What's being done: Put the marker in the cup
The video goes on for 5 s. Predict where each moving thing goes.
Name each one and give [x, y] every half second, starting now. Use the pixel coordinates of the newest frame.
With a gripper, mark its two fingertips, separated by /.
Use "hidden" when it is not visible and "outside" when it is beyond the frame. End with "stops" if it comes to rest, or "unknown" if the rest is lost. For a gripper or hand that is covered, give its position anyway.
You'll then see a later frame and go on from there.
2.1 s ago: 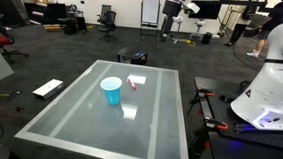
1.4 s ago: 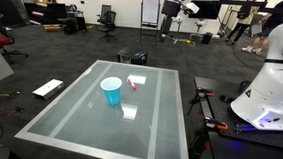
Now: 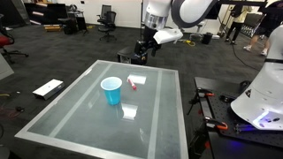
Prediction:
red marker: [132, 84] [132, 84] [132, 84] [132, 84] [132, 84] [132, 84] [132, 84] [131, 84] [129, 79] [127, 68] [132, 58]
gripper: [152, 56]/[139, 60] [149, 62]/[136, 66] [144, 68]/[130, 70] [142, 71]/[129, 73] [139, 74]/[127, 76] [137, 76]/[125, 78] [136, 78]/[126, 80] [132, 80]/[129, 81] [129, 78]/[126, 79] [124, 64]/[121, 65] [126, 52]/[123, 53]

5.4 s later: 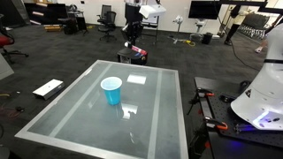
red marker: [135, 49] [131, 49] [127, 48] [122, 49] [118, 51] [117, 53] [117, 62] [116, 71] [114, 78] [113, 81] hidden
gripper: [132, 47]/[130, 48] [130, 47]/[128, 48] [124, 43]/[121, 44] [119, 41]/[116, 41] [116, 42]/[112, 43] [116, 44]/[112, 45] [115, 53]/[112, 54] [113, 59]/[109, 60] [111, 63]/[107, 64] [110, 68]/[106, 70] [110, 74]/[107, 75]

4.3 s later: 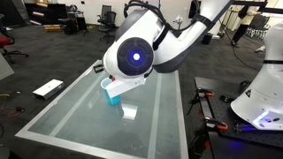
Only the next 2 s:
gripper: [110, 65]/[106, 67] [110, 72]/[106, 73] [111, 75]/[107, 77] [114, 73]/[100, 80] [112, 67]/[93, 74]

